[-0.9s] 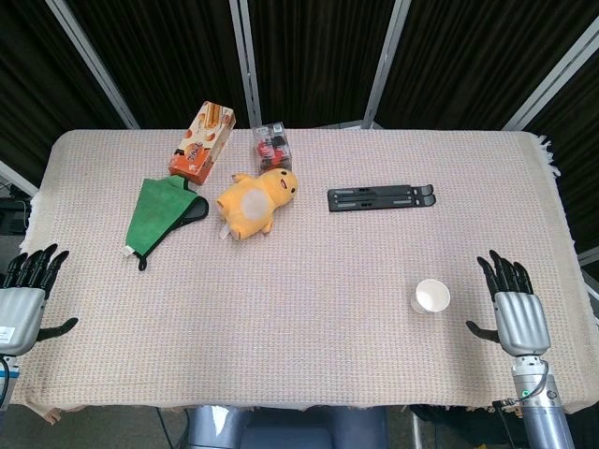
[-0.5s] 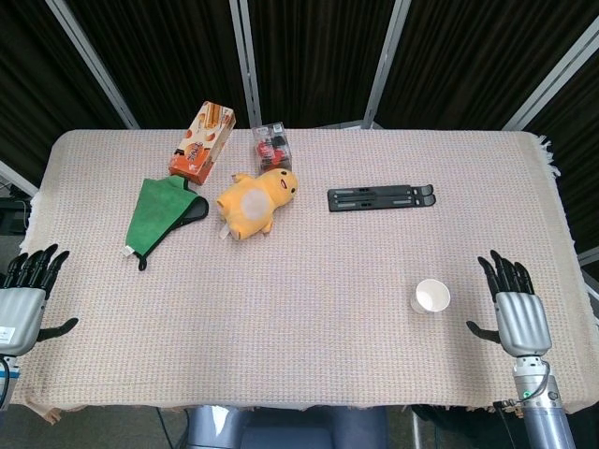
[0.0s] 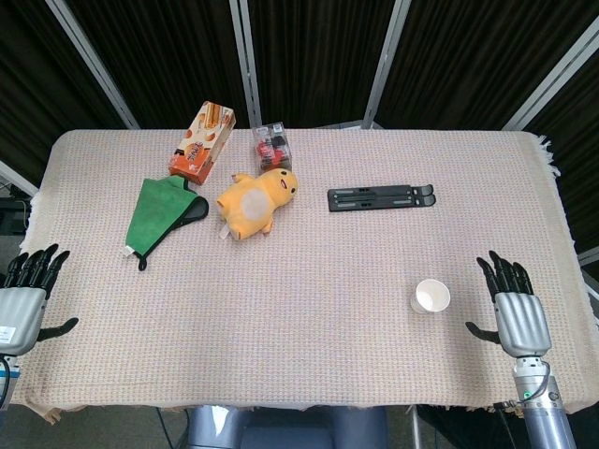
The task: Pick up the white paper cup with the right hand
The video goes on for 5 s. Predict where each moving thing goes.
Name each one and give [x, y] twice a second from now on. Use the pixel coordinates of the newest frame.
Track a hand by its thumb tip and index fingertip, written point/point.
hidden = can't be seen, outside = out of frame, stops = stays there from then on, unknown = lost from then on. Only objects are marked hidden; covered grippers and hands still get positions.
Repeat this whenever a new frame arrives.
white paper cup: [430, 297] [430, 297] [430, 297] [430, 297] [427, 297] [407, 294] [400, 288] [415, 284] [426, 282] stops
right robot hand: [465, 323]/[476, 258] [449, 334]/[451, 267] [439, 328]/[437, 269] [434, 322]/[431, 275] [427, 313]/[428, 283] [406, 306]/[410, 280] [400, 300]/[407, 274] [419, 299]/[426, 268] [426, 300]/[435, 257] [416, 300]/[422, 260] [413, 297]/[417, 268]

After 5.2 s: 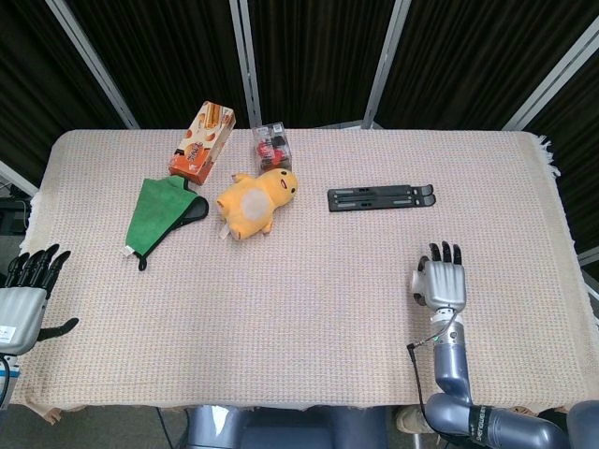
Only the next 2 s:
white paper cup: [431, 282] [414, 264] [404, 268] [402, 277] [409, 284]
right robot hand: [415, 295]/[419, 269] [400, 271]/[411, 249] [388, 271]/[403, 250] [387, 279]/[402, 259] [396, 286]/[413, 263]

